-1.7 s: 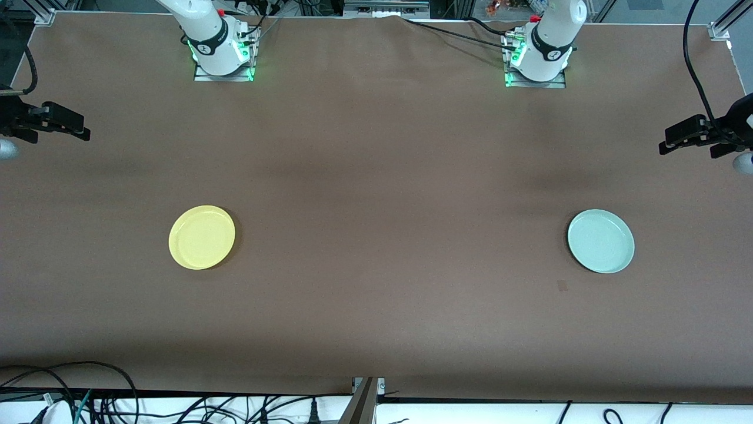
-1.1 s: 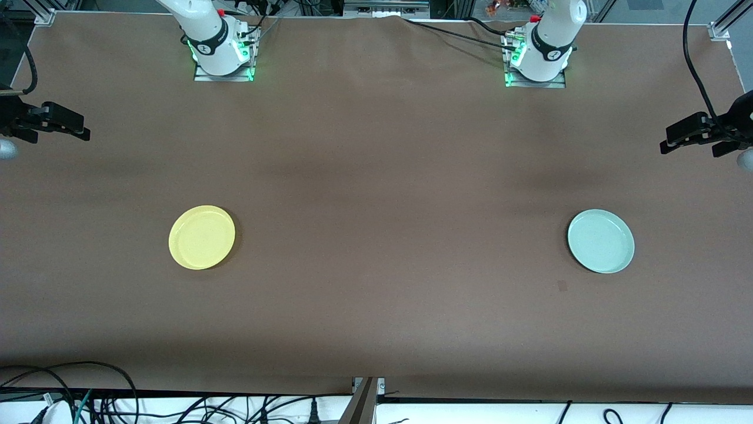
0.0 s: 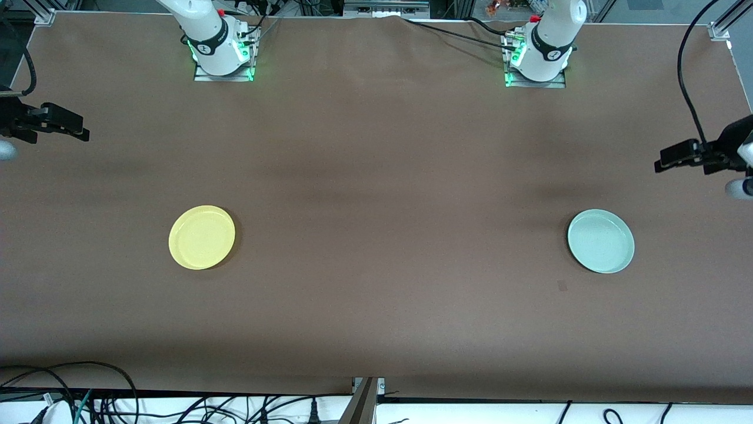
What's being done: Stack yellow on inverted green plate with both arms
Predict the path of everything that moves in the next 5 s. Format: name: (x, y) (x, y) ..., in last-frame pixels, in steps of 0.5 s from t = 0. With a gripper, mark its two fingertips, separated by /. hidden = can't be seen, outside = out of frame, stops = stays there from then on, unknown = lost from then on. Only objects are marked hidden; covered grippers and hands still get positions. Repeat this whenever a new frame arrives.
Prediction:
robot's left gripper: (657, 167)/(703, 169) (655, 190)/(697, 190) (640, 204)/(679, 204) (635, 221)/(670, 218) (631, 229)/(663, 225) (626, 225)/(655, 220) (617, 227)/(645, 221) (613, 227)/(636, 222) (624, 224)/(628, 223) (628, 226)/(629, 226) (647, 235)/(648, 235)
robot's right gripper: (37, 139)/(85, 137) (37, 139)/(85, 137) (37, 139)/(85, 137) (37, 139)/(85, 137) (40, 140)/(87, 138) (48, 149)/(94, 147) (56, 161)/(100, 160) (79, 191)/(119, 190) (112, 220)/(147, 220) (132, 231)/(163, 232) (143, 236)/(173, 238)

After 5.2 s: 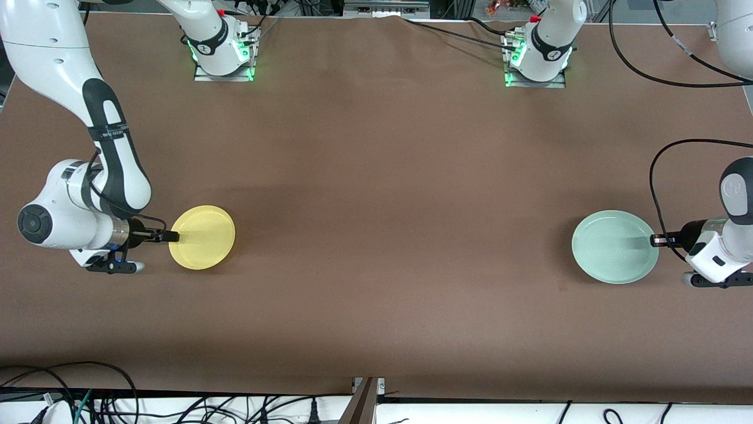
yellow plate: (201, 237) (201, 237) (201, 237) (201, 237) (201, 237) (208, 237) (204, 237) (199, 232) (193, 226) (189, 221) (195, 216)
pale green plate: (615, 246) (575, 248) (537, 235) (499, 221) (461, 207) (441, 207) (411, 205) (390, 203) (381, 201) (374, 198) (372, 202)
robot's left gripper: (652, 241)/(653, 241) (614, 246)/(616, 246) (579, 231)/(581, 231) (526, 204)/(527, 204) (481, 193)/(482, 192) (455, 190)/(455, 190) (426, 189)/(426, 188) (396, 186)/(397, 185) (384, 179)/(386, 177) (369, 172)/(377, 165) (349, 170)/(365, 167)
robot's right gripper: (146, 236)/(176, 238) (153, 236)/(181, 239) (159, 235)/(186, 238) (161, 237)/(187, 238) (166, 238)/(186, 237) (177, 237)/(177, 237) (173, 238)/(174, 238) (169, 235)/(169, 235) (160, 229)/(161, 229) stops

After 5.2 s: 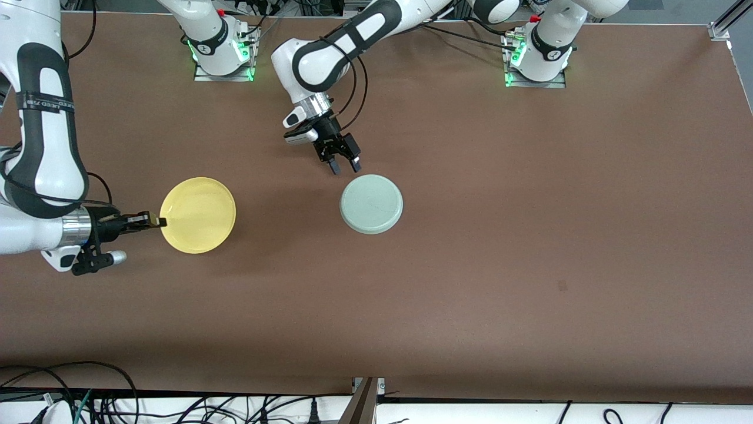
yellow plate: (198, 214) (239, 214) (280, 214) (321, 213) (353, 203) (374, 197) stops
robot's left gripper: (339, 173)/(359, 171) (338, 188)/(366, 188) (370, 212)/(406, 218) (464, 228)/(508, 236) (566, 218)/(614, 228) (605, 174)/(652, 180) (604, 164)/(648, 168) (613, 148)/(658, 151) (641, 166)/(686, 169) (644, 155)/(690, 159) (646, 163)/(693, 166)
robot's right gripper: (163, 223)/(164, 222) (199, 225)/(200, 225) (229, 223)/(229, 223) (285, 216)/(286, 216) (333, 204)/(334, 204) (341, 197)/(342, 197) (340, 198)/(341, 198) (340, 198)/(341, 198) (338, 200)/(340, 199) (305, 210)/(330, 209) (228, 223)/(263, 221)

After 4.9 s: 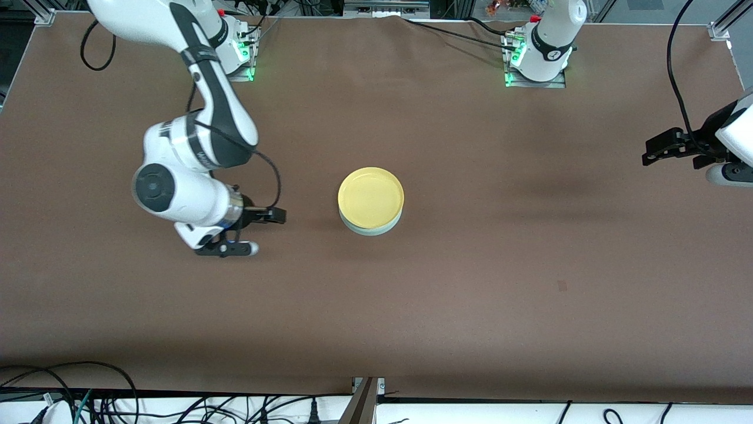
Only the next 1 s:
robot's right gripper: (247, 220)/(281, 220) (160, 211)/(198, 208) (107, 181)/(151, 176)

